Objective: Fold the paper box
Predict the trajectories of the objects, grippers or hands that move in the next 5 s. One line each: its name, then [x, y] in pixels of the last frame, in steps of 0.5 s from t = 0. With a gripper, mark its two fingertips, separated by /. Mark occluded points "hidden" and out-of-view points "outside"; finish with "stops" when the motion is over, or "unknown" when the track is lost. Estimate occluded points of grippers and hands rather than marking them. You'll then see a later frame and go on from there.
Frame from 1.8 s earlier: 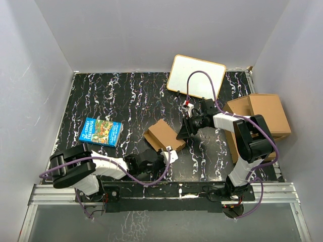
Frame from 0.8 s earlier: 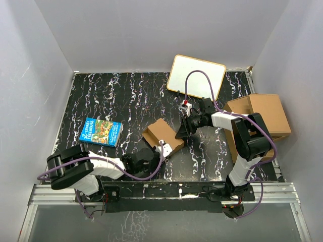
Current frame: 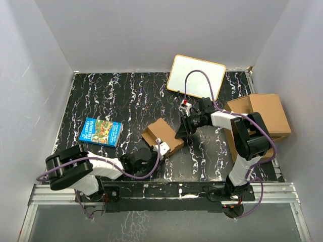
robot's left gripper: [166, 156]/[167, 156] [166, 155]/[166, 156] [165, 155]/[166, 156] [165, 155]/[165, 156] [166, 154]/[167, 155] [167, 151]/[169, 153] [154, 136]/[169, 143] [136, 136]/[148, 128] [140, 135]/[150, 126] [144, 133]/[150, 126] [147, 129]/[150, 126]

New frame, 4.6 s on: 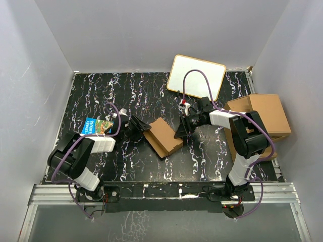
robot's left gripper: [145, 131]/[150, 126] [147, 129]/[151, 126] [141, 136]/[149, 128] [147, 140]/[154, 132] [149, 142]/[155, 136] [153, 140]/[156, 136] [155, 138]/[157, 135] [150, 147]/[157, 142] [157, 150]/[164, 146] [156, 153]/[163, 148] [159, 153]/[166, 147]
robot's right gripper: [174, 137]/[177, 135] [174, 137]/[176, 136] [174, 137]/[176, 135] [174, 137]/[176, 135] [174, 137]/[176, 135] [174, 137]/[176, 135] [173, 137]/[176, 135] [173, 137]/[176, 134] [178, 137]/[180, 130] [180, 142]/[181, 136] [178, 143]/[180, 140]

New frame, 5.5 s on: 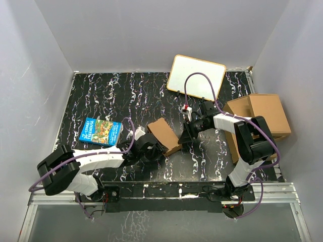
robot's left gripper: [162, 153]/[167, 149] [165, 152]/[167, 150] [163, 153]/[167, 150] [140, 135]/[154, 130] [138, 130]/[150, 124] [143, 130]/[151, 125] [147, 126]/[151, 124] [148, 125]/[151, 123] [135, 122]/[145, 118] [141, 136]/[148, 130] [146, 144]/[155, 137]
robot's right gripper: [178, 142]/[179, 140] [177, 142]/[179, 140] [177, 142]/[178, 140] [177, 142]/[178, 139] [177, 142]/[179, 139] [177, 142]/[178, 140] [176, 142]/[178, 140] [177, 142]/[179, 139] [179, 130]/[181, 123] [174, 126]/[178, 122] [172, 133]/[175, 132]

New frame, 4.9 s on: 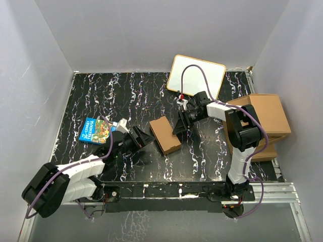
small brown cardboard box: [166, 136] [167, 135] [168, 134] [169, 133] [169, 133] [165, 130] [137, 116] [117, 106] [101, 99] [103, 100] [107, 101]
robot's left gripper: [146, 144]/[155, 138] [147, 143]/[155, 136] [152, 144]/[160, 136] [158, 138]/[165, 129] [162, 134]/[165, 129] [157, 130]/[161, 127] [129, 116]/[133, 111] [109, 106]/[115, 101] [92, 90]/[100, 88] [100, 89]/[108, 90] [101, 90]/[110, 94]
robot's right gripper: [172, 133]/[176, 132] [173, 133]/[175, 133] [176, 131]/[177, 132] [177, 131]/[178, 132] [177, 131]/[178, 132] [178, 129]/[180, 129] [179, 127]/[181, 125] stops

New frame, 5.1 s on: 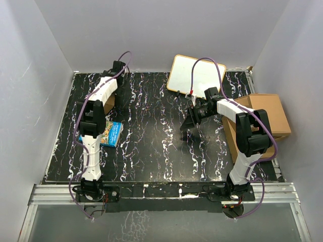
small brown cardboard box: [108, 101] [115, 101] stops
robot's left gripper: [100, 90]/[114, 96] [112, 96]/[127, 102] [103, 100]/[119, 101] [108, 105]/[123, 109] [108, 105]/[119, 108] [110, 105]/[122, 107] [117, 112]/[132, 110] [111, 88]/[125, 88] [107, 88]/[122, 87] [112, 86]/[127, 84] [114, 84]/[129, 83]
robot's right gripper: [180, 129]/[182, 127] [180, 129]/[182, 127] [180, 129]/[182, 127] [180, 129]/[182, 127] [180, 129]/[182, 127] [180, 131]/[182, 128] [187, 112]/[195, 99] [202, 83]/[216, 70] [206, 77]/[221, 65] [211, 71]/[227, 63] [212, 70]/[228, 61]

